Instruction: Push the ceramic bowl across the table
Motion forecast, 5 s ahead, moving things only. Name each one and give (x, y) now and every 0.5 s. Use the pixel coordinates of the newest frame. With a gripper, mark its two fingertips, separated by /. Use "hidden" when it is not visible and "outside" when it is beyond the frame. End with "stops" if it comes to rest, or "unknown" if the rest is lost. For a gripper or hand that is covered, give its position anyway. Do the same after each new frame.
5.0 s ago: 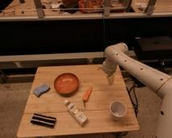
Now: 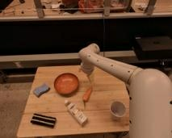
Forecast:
robot's right gripper: (89, 81)/(80, 72) (87, 80)/(79, 74) (81, 79)/(80, 78) (80, 79)/(79, 78) (80, 79)/(78, 78) (80, 79)/(78, 78) (80, 79)/(79, 78) stops

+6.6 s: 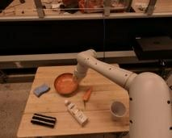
orange ceramic bowl: (67, 84) (67, 84) (66, 84) (68, 84) (71, 84) (76, 84) (79, 84) (83, 84) (86, 83) (89, 83) (91, 82)
robot's right gripper: (75, 82)/(74, 81) (74, 84)/(72, 83) (75, 84)/(73, 84) (77, 84)/(75, 84) (79, 85)/(77, 84) (83, 84)/(81, 84) (87, 84)/(85, 83) (91, 83)/(90, 82) (94, 82)/(93, 81) (97, 81)/(96, 79) (99, 80)/(98, 79)

